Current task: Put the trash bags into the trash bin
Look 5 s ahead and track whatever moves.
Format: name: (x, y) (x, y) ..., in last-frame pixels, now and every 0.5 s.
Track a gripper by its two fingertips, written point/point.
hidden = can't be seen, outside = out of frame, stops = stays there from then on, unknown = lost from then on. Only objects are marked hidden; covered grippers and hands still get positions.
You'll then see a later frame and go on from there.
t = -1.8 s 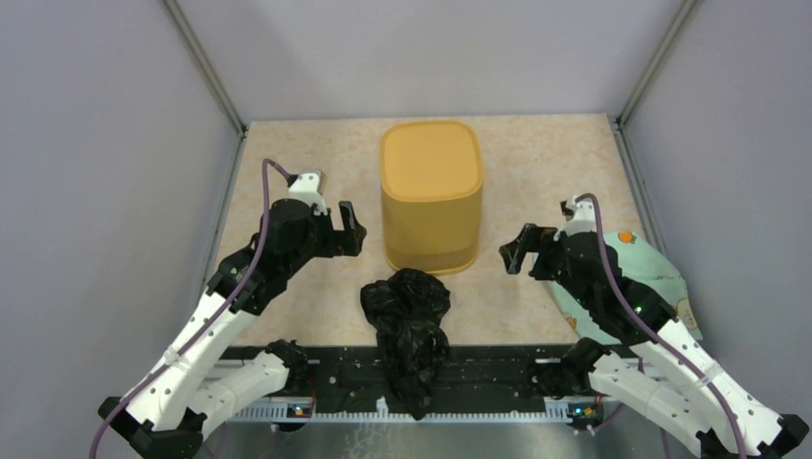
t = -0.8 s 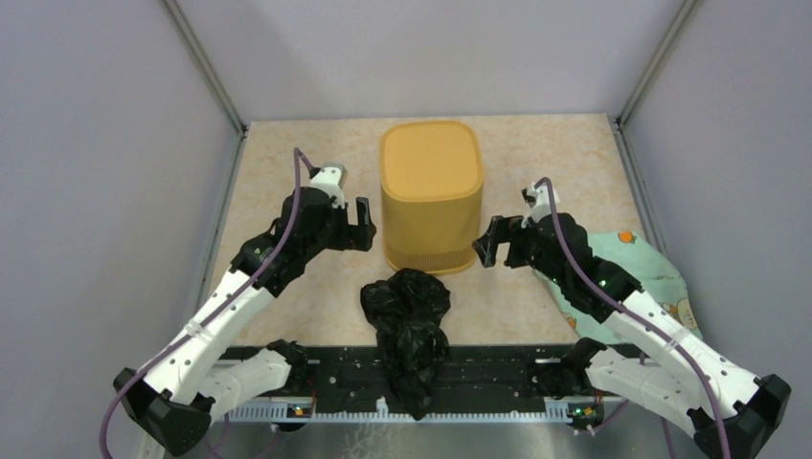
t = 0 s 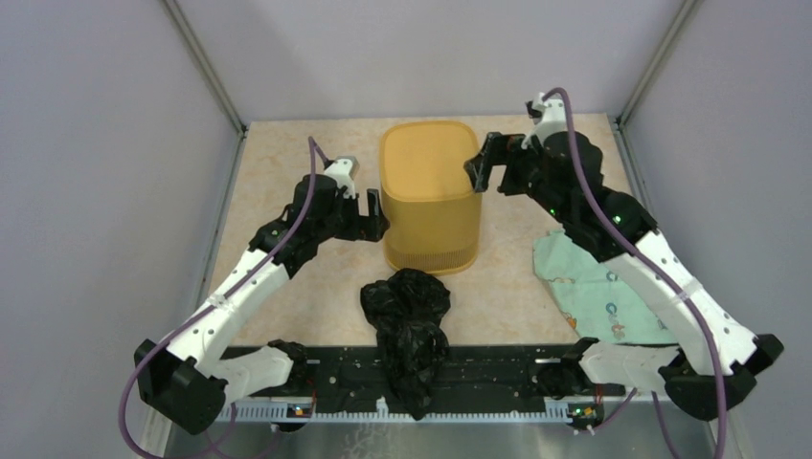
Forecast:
yellow trash bin: (431, 197) (431, 197) (431, 197) (442, 198) (461, 200) (469, 194) (477, 192) (460, 212) (439, 178) (410, 147) (406, 142)
black trash bag: (409, 333) (409, 333) (409, 333) (412, 338) (423, 346) stops
robot's left gripper: (354, 219)/(387, 223) (349, 219)/(382, 222) (334, 221)/(366, 220) (334, 228)/(362, 221) (359, 231)/(381, 218) (379, 251)/(395, 235) (404, 227)/(412, 209) (425, 178)/(425, 178) (430, 131)/(430, 131) (412, 111)/(412, 111) (410, 112)/(410, 112)
robot's right gripper: (468, 163)/(509, 159) (474, 162)/(508, 165) (470, 163)/(501, 166) (485, 160)/(501, 163) (527, 149)/(534, 151) (533, 151)/(541, 155) (551, 156)/(558, 161) (532, 199)/(538, 204) (531, 191)/(540, 198) (519, 194)/(531, 200) (508, 199)/(521, 204)

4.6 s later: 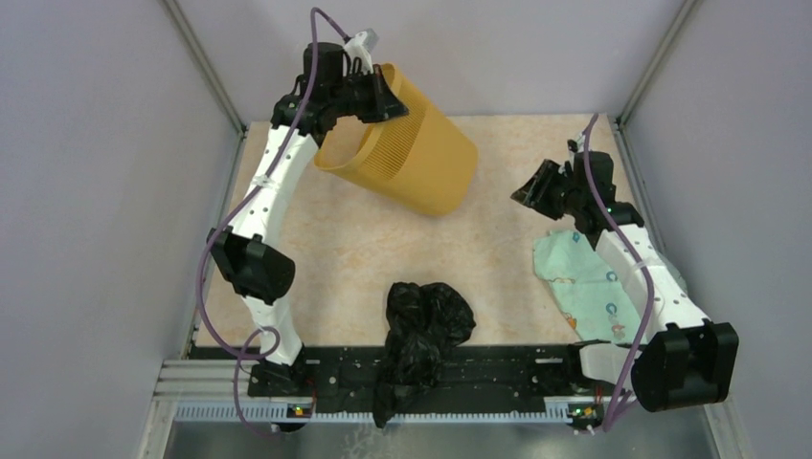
black trash bag: (421, 344) (421, 344) (421, 344) (421, 344) (421, 344) (420, 344) (417, 344) (416, 342) (425, 336) (428, 287) (436, 277)
robot's left gripper: (406, 109)/(406, 109) (418, 115)/(418, 115) (442, 122)/(451, 125) (436, 113)/(462, 122) (426, 106)/(460, 117) (398, 176)/(432, 186) (365, 270)/(398, 270) (384, 305)/(412, 301) (403, 292)/(403, 292) (376, 244)/(376, 244) (366, 233)/(386, 230)
robot's right gripper: (514, 195)/(526, 201) (505, 201)/(518, 206) (504, 205)/(519, 211) (504, 203)/(527, 211) (460, 252)/(487, 247) (429, 316)/(453, 302) (422, 343)/(439, 332) (428, 338)/(437, 333) (449, 327)/(450, 326) (492, 274)/(492, 274) (480, 255)/(480, 255)

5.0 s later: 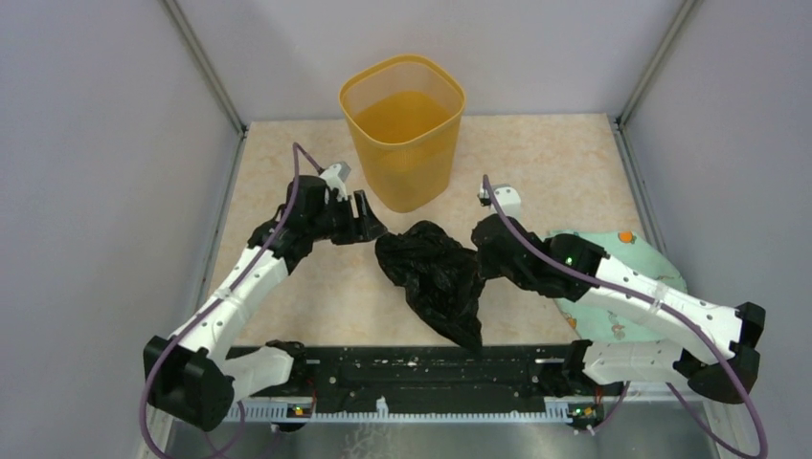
black trash bag: (436, 276) (444, 274) (435, 274) (426, 260) (433, 270) (437, 269) (443, 265) (454, 262) (460, 256) (501, 145) (494, 210)
robot's left gripper: (366, 232)/(386, 230) (408, 273)/(424, 283) (436, 286)/(443, 289) (429, 272)/(429, 272) (451, 284)/(452, 284) (448, 283)/(460, 288) (382, 259)/(400, 258) (384, 279)/(401, 276) (412, 257)/(418, 257) (440, 177)/(440, 177) (420, 254)/(420, 254)
robot's right gripper: (480, 254)/(480, 254) (453, 242)/(453, 242) (427, 237)/(434, 237) (434, 236)/(462, 231) (442, 258)/(466, 260) (450, 258)/(457, 259) (481, 251)/(481, 251) (497, 249)/(497, 249) (497, 249)/(497, 249) (560, 137)/(560, 137) (536, 189)/(536, 189)

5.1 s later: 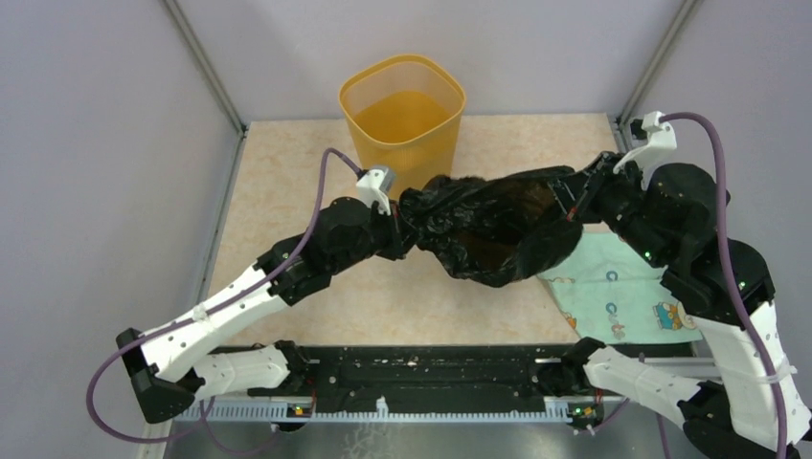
black trash bag: (492, 227) (505, 231) (530, 236) (521, 233) (504, 225) (519, 220) (576, 205) (586, 214) (506, 231) (483, 232) (494, 251)
robot's left gripper: (422, 234)/(422, 234) (417, 244)/(440, 250) (402, 271)/(423, 271) (426, 284)/(438, 280) (445, 267)/(454, 259) (464, 233)/(464, 233) (472, 103)/(472, 103) (431, 259)/(444, 258) (421, 264)/(433, 257) (404, 250)/(420, 246) (422, 246)/(438, 247)
robot's right gripper: (549, 178)/(549, 178) (534, 187)/(534, 187) (525, 173)/(525, 173) (522, 168)/(522, 168) (515, 162)/(515, 162) (531, 181)/(531, 181) (631, 80)/(631, 80) (505, 190)/(505, 190) (524, 141)/(524, 141) (526, 305)/(526, 305) (537, 290)/(540, 290)

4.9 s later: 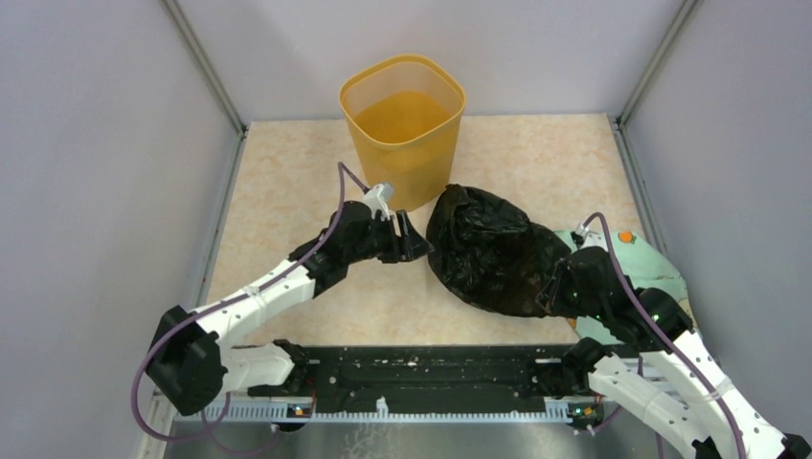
black trash bag: (495, 252) (491, 249) (481, 244) (474, 242) (469, 239) (462, 243) (564, 137) (466, 247) (504, 196) (520, 223) (518, 242)
robot's left gripper: (416, 248)/(433, 247) (438, 232)/(453, 234) (453, 234)/(453, 234) (454, 234)/(454, 234) (438, 227)/(438, 227) (414, 229)/(414, 229) (469, 102)/(469, 102) (405, 320)/(405, 320) (391, 141)/(391, 141) (427, 183)/(427, 183) (448, 177)/(448, 177)
robot's right gripper: (539, 297)/(539, 297) (525, 270)/(538, 272) (474, 237)/(492, 238) (458, 235)/(470, 235) (473, 237)/(473, 237) (486, 239)/(487, 239) (620, 84)/(620, 84) (510, 307)/(510, 307) (619, 134)/(619, 134) (585, 141)/(585, 141) (560, 135)/(560, 135)

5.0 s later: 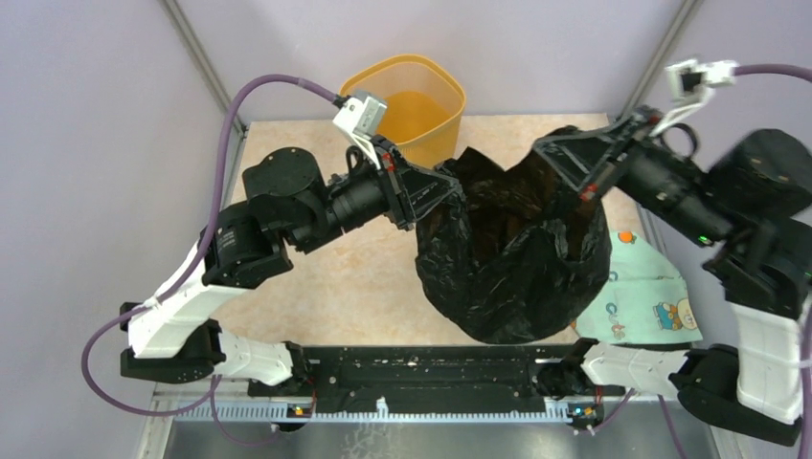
yellow trash bin: (405, 131) (405, 131) (405, 131) (405, 131) (405, 131) (405, 131) (405, 130) (407, 130) (424, 155) (425, 171) (430, 204)
black trash bag: (516, 241) (468, 247) (472, 248) (484, 261) (503, 242) (545, 208) (566, 193) (562, 167) (545, 142) (532, 120) (482, 117)
robot's left gripper: (457, 180)/(457, 180) (475, 185)/(475, 185) (481, 187)/(481, 187) (487, 178)/(487, 178) (453, 150)/(484, 157) (341, 114)/(384, 105) (330, 132)/(365, 124) (348, 119)/(366, 116) (370, 118)/(370, 118) (380, 131)/(380, 131) (383, 164)/(386, 164)
robot's right gripper: (534, 139)/(534, 139) (484, 191)/(490, 186) (481, 201)/(491, 190) (471, 203)/(477, 198) (523, 147)/(523, 147) (556, 121)/(556, 121) (565, 108)/(565, 108) (570, 81)/(570, 81) (574, 46)/(574, 46) outside outside

